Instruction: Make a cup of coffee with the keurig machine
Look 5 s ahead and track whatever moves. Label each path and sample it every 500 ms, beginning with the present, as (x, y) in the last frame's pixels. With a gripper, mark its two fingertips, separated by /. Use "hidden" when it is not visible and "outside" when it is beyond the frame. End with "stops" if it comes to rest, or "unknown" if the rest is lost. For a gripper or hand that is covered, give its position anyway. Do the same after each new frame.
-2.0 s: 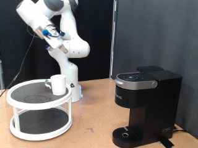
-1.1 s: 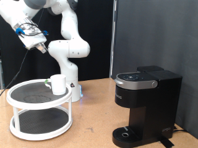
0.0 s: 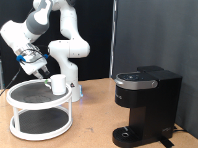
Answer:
white mug: (58, 85) (58, 85) (58, 85) (58, 82) (59, 75) (61, 70) (71, 74) (81, 81) (88, 87) (89, 95) (92, 106)
gripper: (47, 75)/(43, 78) (50, 79)/(46, 84) (50, 80)/(48, 83) (49, 80)/(49, 81) (50, 69)/(50, 69) (51, 65)/(51, 66) (63, 71)/(63, 71) (73, 77)/(73, 77) (80, 84)/(80, 84) (81, 88)/(81, 88) (84, 99)/(84, 99)

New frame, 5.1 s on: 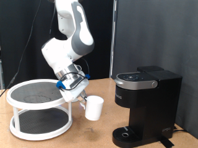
white mug: (93, 108) (96, 117) (104, 122) (114, 121) (119, 123) (123, 123) (125, 126) stops
gripper: (85, 101)/(85, 101) (88, 110)/(88, 110) (96, 116)/(96, 116) (105, 116)/(105, 116) (111, 117)/(111, 117) (115, 117)/(115, 117) (115, 118)/(115, 118) (116, 116)/(114, 122) (108, 112)/(107, 120) (104, 107)/(103, 115) (107, 95)/(108, 102)

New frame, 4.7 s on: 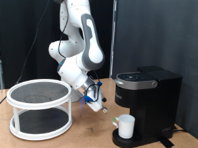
gripper: (105, 103)/(105, 111) (109, 89)/(110, 96) (114, 73)/(114, 78) (115, 58)/(116, 61) (115, 46)/(115, 48) (119, 44)/(120, 42) (121, 44)/(127, 42) (117, 48)/(125, 45) (125, 46)/(135, 44) (128, 49)/(139, 50) (129, 57)/(140, 60)

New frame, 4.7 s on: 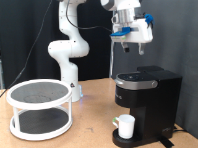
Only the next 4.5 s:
gripper: (128, 52)/(139, 54) (130, 61)/(139, 63) (132, 67)/(133, 68) (130, 73)/(130, 73) (130, 77)/(130, 77) (130, 76)/(130, 76) (129, 76)/(129, 76) (128, 76)/(128, 76) (128, 76)/(128, 76) (130, 74)/(130, 74)

